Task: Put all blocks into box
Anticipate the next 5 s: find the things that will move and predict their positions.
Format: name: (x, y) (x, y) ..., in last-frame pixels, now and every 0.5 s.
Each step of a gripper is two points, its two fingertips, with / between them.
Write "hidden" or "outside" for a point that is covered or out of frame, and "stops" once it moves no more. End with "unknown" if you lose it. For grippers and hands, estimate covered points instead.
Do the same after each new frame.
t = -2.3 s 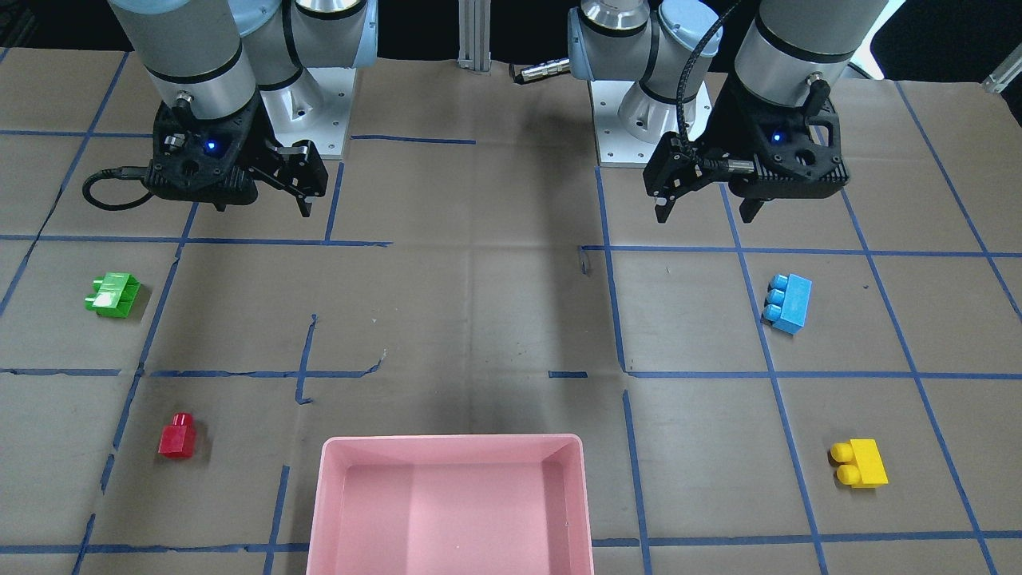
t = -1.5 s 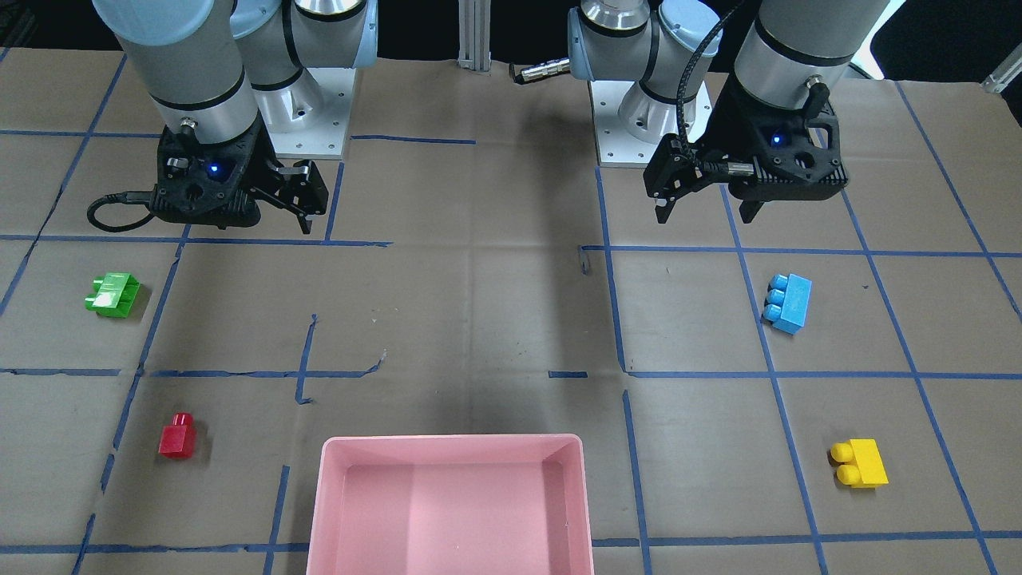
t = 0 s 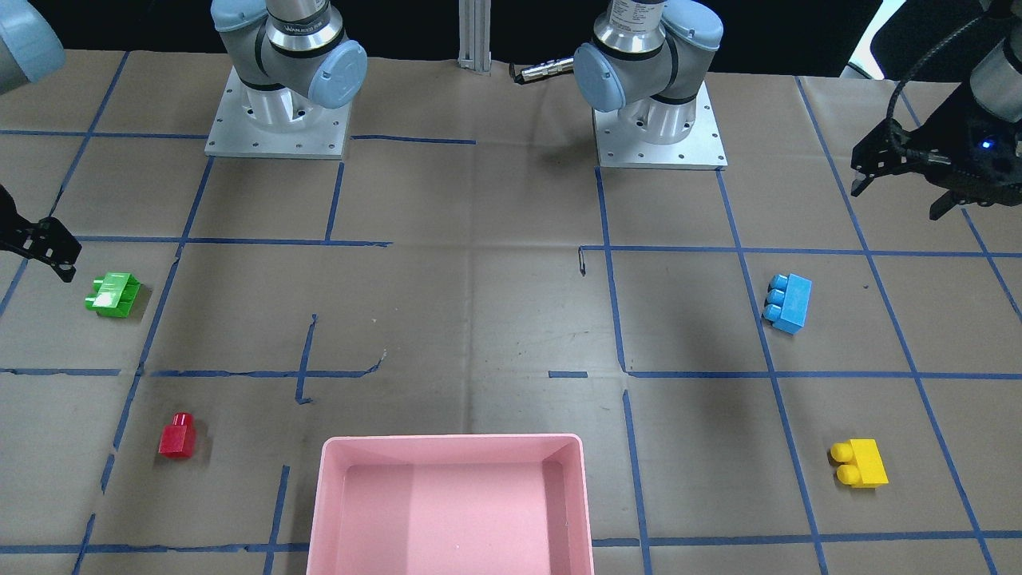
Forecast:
green block: (112, 294) (112, 294) (112, 294) (112, 294) (112, 294) (96, 291) (79, 289) (87, 303) (141, 348) (220, 398) (350, 458)
blue block: (787, 302) (787, 302) (787, 302) (787, 302) (787, 302) (787, 304) (787, 305) (788, 307) (789, 309) (805, 313) (847, 321)
robot's left gripper: (927, 214)/(855, 192) (923, 220)/(858, 194) (878, 263)/(818, 240) (843, 294)/(788, 273) (827, 323)/(774, 303) (808, 324)/(758, 305) (806, 321)/(757, 301) (805, 315)/(759, 297) (796, 315)/(764, 302) (809, 315)/(776, 303) (870, 311)/(831, 300)
robot's right gripper: (70, 277)/outside (120, 286)/(57, 283) (126, 285)/(69, 281) (128, 299)/(72, 296) (140, 300)/(87, 296) (140, 298)/(91, 295) (130, 295)/(93, 293) (77, 286)/(35, 284) (99, 323)/(45, 329) (279, 401)/(228, 418) (445, 491)/(398, 515)

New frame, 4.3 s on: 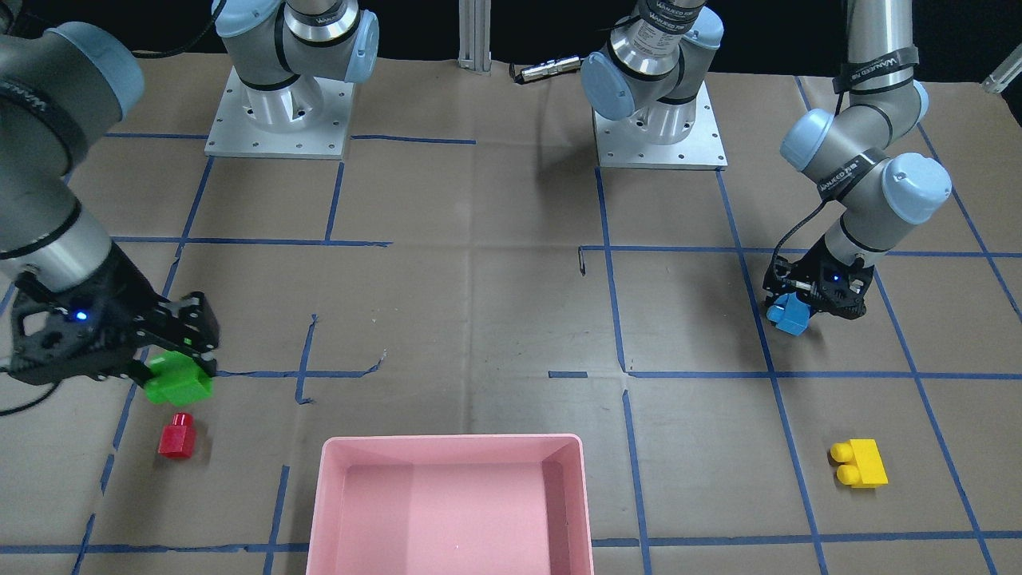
green block: (177, 379) (307, 438) (436, 497) (522, 537) (522, 538) (522, 540) hidden hidden (525, 540) stops
blue block: (790, 310) (833, 318) (876, 327) (857, 353) (719, 414) (580, 476) (537, 507) (485, 525) (418, 519) stops
red block: (177, 436) (177, 436) (177, 436) (177, 436) (177, 436) (177, 436) (177, 436) (177, 436) (177, 436) (160, 442) (205, 456)
robot's left gripper: (800, 315)/(768, 303) (847, 314)/(810, 302) (904, 313)/(861, 303) (896, 358)/(848, 351) (783, 423)/(729, 421) (615, 469)/(561, 473) (559, 516)/(509, 521) (536, 524)/(488, 529) (555, 510)/(477, 518) (670, 464)/(584, 468) (897, 445)/(813, 441)
robot's right gripper: (208, 372)/(156, 386) (397, 465)/(349, 486) (495, 503)/(445, 532) (481, 497)/(410, 537) (292, 446)/(211, 477) (169, 412)/(88, 424) (182, 440)/(111, 447) (204, 433)/(140, 438) (204, 433)/(153, 436) (186, 438)/(162, 439) (136, 430)/(106, 431)

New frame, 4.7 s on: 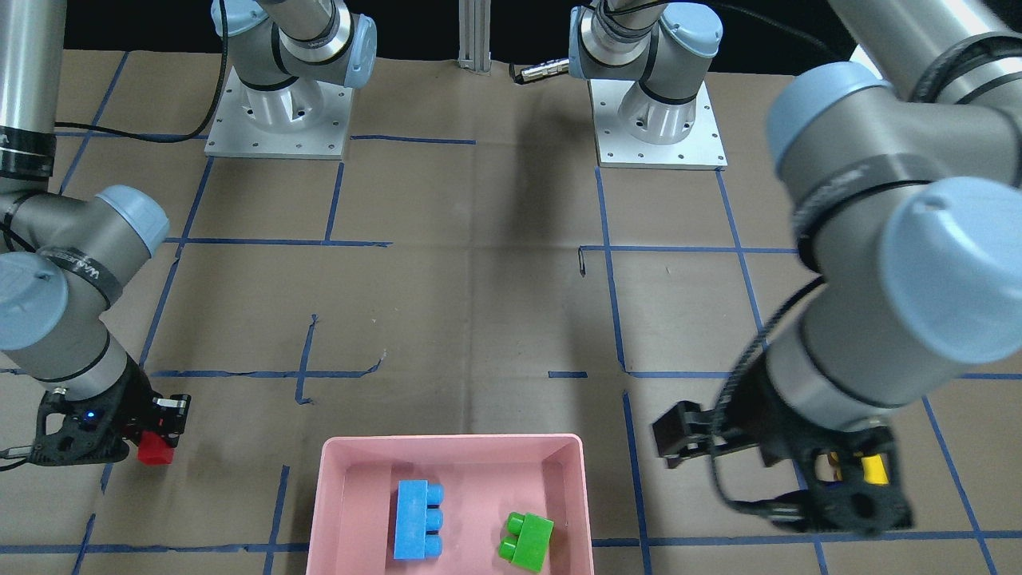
red block: (155, 444) (230, 461) (306, 479) (372, 495) (420, 510) (468, 525) (474, 481) stops
yellow block: (859, 463) (859, 463) (859, 463) (859, 463) (859, 463) (859, 463) (866, 463) (879, 458) (893, 454) (846, 458) (737, 473)
robot's left gripper: (748, 457)/(662, 459) (949, 443)/(867, 436) (991, 475)/(918, 464) (932, 492)/(869, 482) (894, 484)/(837, 475) (887, 477)/(833, 469) (877, 475)/(840, 470) (862, 472)/(851, 471) (870, 468)/(865, 467) (867, 474)/(860, 473) (707, 482)/(700, 482)
robot's right gripper: (174, 440)/(149, 441) (126, 416)/(95, 418) (242, 408)/(213, 417) (418, 511)/(392, 528) (476, 560)/outside (491, 535)/outside (483, 524)/outside (365, 448)/(286, 491) (259, 299)/(165, 325) (283, 201)/(200, 214) (286, 193)/(208, 197)

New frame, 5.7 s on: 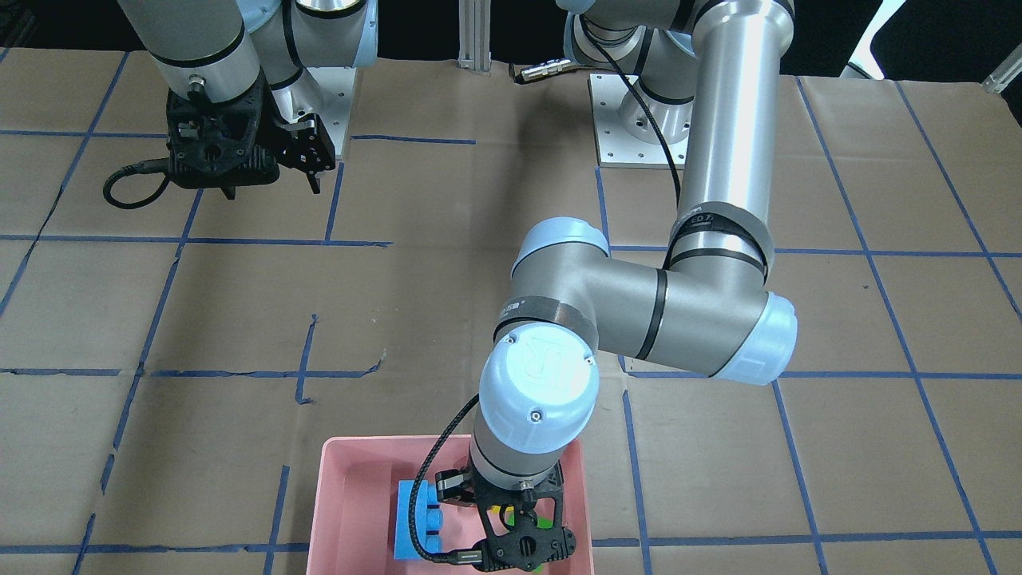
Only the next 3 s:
yellow block: (508, 514) (484, 545) (479, 566) stops
robot's left gripper: (499, 498)/(492, 499) (498, 522)/(462, 527) (569, 493)/(490, 502) (725, 400)/(639, 395) (767, 279)/(684, 270) (740, 236)/(662, 227) (736, 231)/(660, 222)

